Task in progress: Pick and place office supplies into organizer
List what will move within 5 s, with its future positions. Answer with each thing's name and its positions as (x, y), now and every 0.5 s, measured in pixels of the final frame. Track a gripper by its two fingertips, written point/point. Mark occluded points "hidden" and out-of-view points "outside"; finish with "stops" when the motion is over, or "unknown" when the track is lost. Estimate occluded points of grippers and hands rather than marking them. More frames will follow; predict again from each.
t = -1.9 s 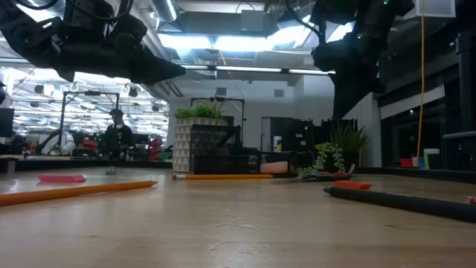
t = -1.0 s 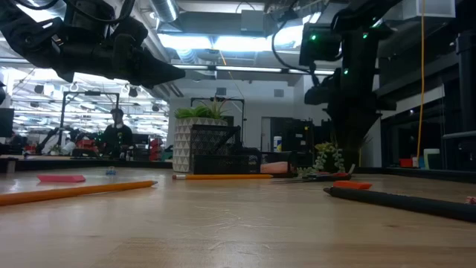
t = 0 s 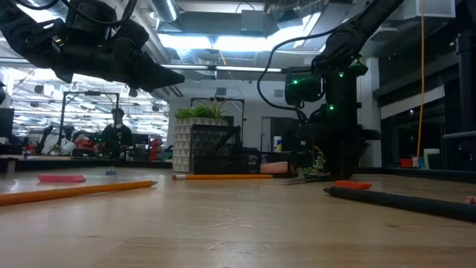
red and black scissors: (319, 178) (332, 178) (335, 175) (329, 157) (314, 123) (293, 95) (267, 70) (253, 63) (251, 62) stops
red-orange eraser: (353, 185) (395, 187) (412, 188) stops
robot's left gripper: (185, 79)/(184, 78) (185, 79)/(184, 78) (185, 78)/(184, 78) (185, 77)/(185, 77) (186, 73)/(185, 72) (188, 59)/(185, 53) (202, 35)/(200, 27) (231, 38)/(232, 30) (244, 39)/(247, 31) (244, 36)/(246, 31) (245, 36)/(245, 35)
robot's right gripper: (336, 187)/(346, 185) (337, 187)/(340, 186) (338, 186)/(339, 186) (328, 154)/(328, 154) (316, 109)/(317, 109) (293, 83)/(293, 83) (267, 48)/(268, 48) (255, 42)/(255, 42) stops

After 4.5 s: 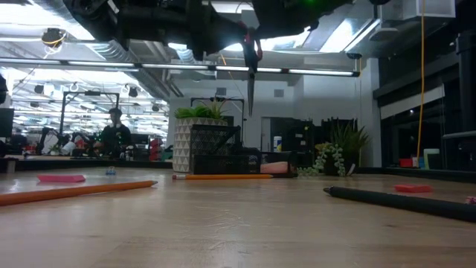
red and black scissors: (251, 62) (249, 65) (240, 65) (226, 68) (213, 71) (215, 95) (219, 113) (222, 119) (225, 123) (229, 127) (231, 129)
robot's left gripper: (244, 36)/(246, 31) (245, 36)/(245, 35) (236, 36)/(237, 36) (219, 28)/(220, 27) (211, 45)/(211, 45) (213, 71)/(214, 71) (220, 96)/(220, 96) (221, 95)/(222, 96) (217, 80)/(219, 80) (189, 32)/(188, 31) (166, 25)/(166, 25)
robot's right gripper: (254, 39)/(255, 39) (254, 40)/(254, 40) (249, 34)/(256, 34) (263, 29)/(264, 29) (271, 48)/(271, 48) (269, 49)/(269, 49) (270, 51)/(270, 51) (270, 51)/(270, 51) (270, 52)/(270, 52) (266, 44)/(266, 44) (276, 41)/(276, 41)

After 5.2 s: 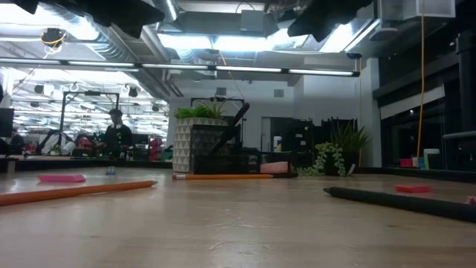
red-orange eraser: (412, 188) (412, 188) (412, 188) (412, 188) (412, 188) (412, 188) (412, 189) (414, 189) (411, 184) (385, 154) (340, 110)
robot's left gripper: (162, 17)/(162, 17) (186, 24)/(186, 24) (209, 44)/(209, 44) (208, 46)/(208, 46) (202, 40)/(202, 39) (204, 42)/(204, 42) (204, 42)/(204, 42) (204, 42)/(204, 42) (204, 42)/(204, 42) (204, 42)/(204, 42) (214, 57)/(213, 50)
robot's right gripper: (289, 39)/(289, 39) (368, 92)/(368, 92) (412, 99)/(409, 100) (422, 146)/(406, 144) (441, 191)/(414, 183) (434, 203)/(406, 193) (436, 205)/(409, 198) (427, 203)/(413, 200) (421, 202)/(411, 199) (393, 162)/(385, 163) (341, 116)/(336, 118)

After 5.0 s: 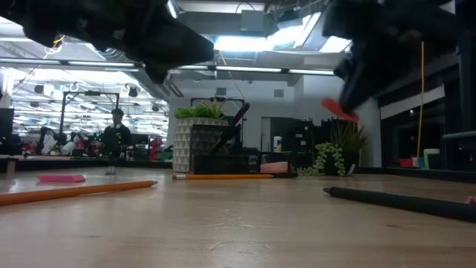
red-orange eraser: (340, 110) (308, 77) (295, 80) (268, 79) (249, 77) (245, 72) (244, 71) (245, 69) (245, 67) (244, 61) (226, 83)
robot's left gripper: (214, 57)/(213, 50) (225, 71)/(229, 55) (239, 64)/(244, 49) (239, 69)/(244, 54) (237, 73)/(243, 58) (236, 75)/(242, 62) (237, 73)/(241, 64) (241, 65)/(241, 65) (241, 65)/(241, 64) (239, 57)/(239, 56) (220, 83)/(220, 83)
robot's right gripper: (341, 116)/(336, 118) (308, 84)/(305, 84) (295, 88)/(294, 87) (268, 82)/(268, 80) (248, 82)/(248, 80) (245, 76)/(246, 73) (244, 75)/(244, 72) (243, 73)/(243, 71) (248, 77)/(249, 75) (274, 83)/(274, 81) (274, 99)/(274, 98)

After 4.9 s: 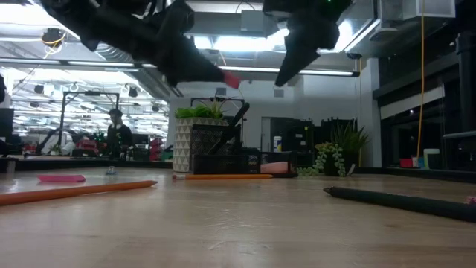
red-orange eraser: (228, 78) (217, 101) (214, 134) (211, 156) (207, 168) stops
robot's left gripper: (223, 78)/(223, 77) (212, 100)/(212, 100) (208, 137)/(209, 137) (215, 151)/(216, 152) (214, 145)/(217, 147) (212, 84)/(215, 85) (179, 86)/(180, 85) (145, 117)/(149, 116) (130, 133)/(134, 131) (132, 132)/(136, 129) (117, 131)/(123, 130)
robot's right gripper: (278, 91)/(278, 90) (268, 96)/(268, 96) (278, 93)/(278, 93) (278, 93)/(278, 93) (278, 93)/(278, 93) (278, 94)/(278, 94) (281, 93)/(281, 93) (281, 93)/(281, 93) (279, 89)/(279, 89) stops

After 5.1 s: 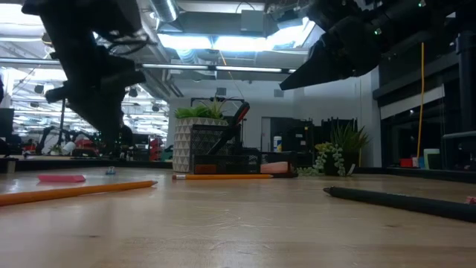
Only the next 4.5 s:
robot's left gripper: (109, 136)/(117, 136) (105, 155)/(115, 156) (112, 159)/(123, 160) (109, 160)/(125, 161) (109, 160)/(125, 160) (100, 174)/(117, 176) (101, 174)/(118, 175) (101, 175)/(118, 175) (103, 176)/(112, 176) (106, 174)/(113, 175)

